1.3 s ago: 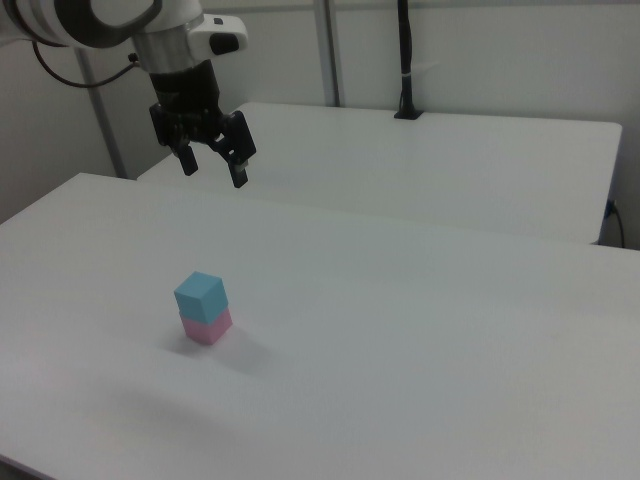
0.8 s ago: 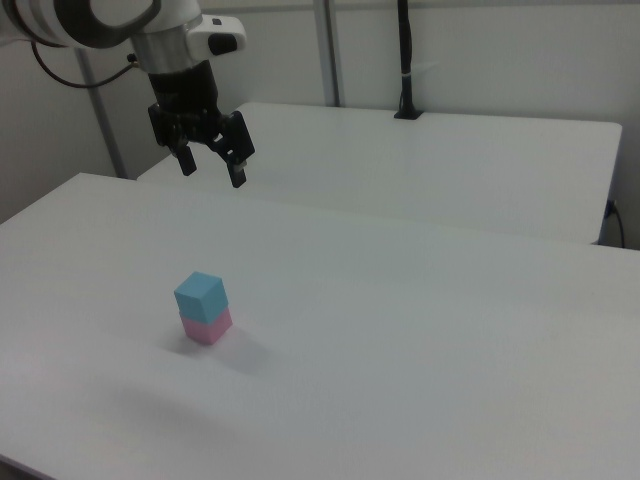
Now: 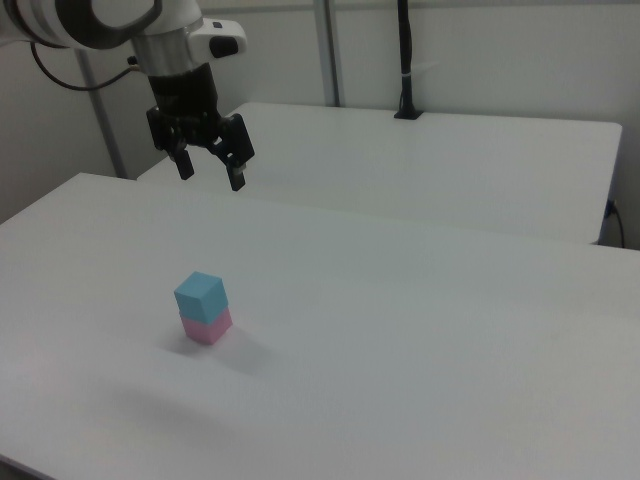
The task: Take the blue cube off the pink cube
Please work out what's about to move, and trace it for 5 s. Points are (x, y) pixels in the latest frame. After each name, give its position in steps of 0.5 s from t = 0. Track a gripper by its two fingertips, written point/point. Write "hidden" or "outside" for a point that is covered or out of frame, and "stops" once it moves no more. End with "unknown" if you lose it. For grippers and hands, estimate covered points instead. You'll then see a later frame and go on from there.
blue cube: (201, 297) (201, 297) (201, 297) (201, 297) (199, 297) (195, 297) (239, 327) (284, 358) (329, 389) (329, 393) (328, 398)
gripper: (239, 188)/(192, 179) (225, 213)/(179, 203) (213, 240)/(173, 227) (217, 269)/(180, 256) (219, 290)/(183, 279) (211, 304)/(186, 296) (206, 294)/(185, 288) (264, 332)/(239, 331) (349, 395)/(318, 390) (349, 409)/(306, 395) (342, 365)/(295, 343)

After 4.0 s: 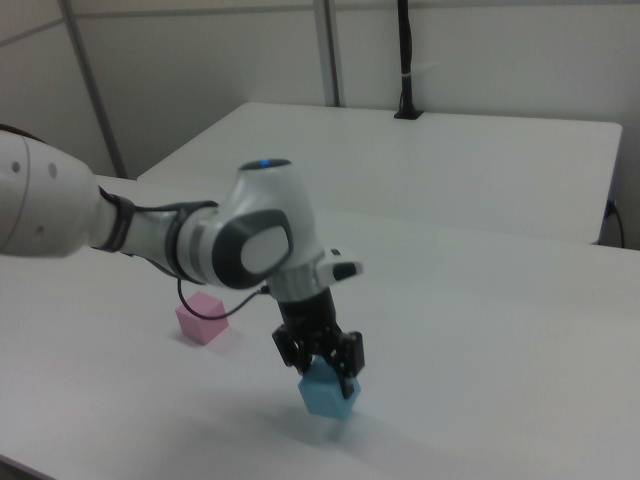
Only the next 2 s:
blue cube: (329, 389) (329, 393) (328, 398) stops
gripper: (349, 395)/(318, 390) (349, 409)/(306, 395) (342, 366)/(296, 344) (267, 215)/(226, 192) (219, 181)/(178, 162)

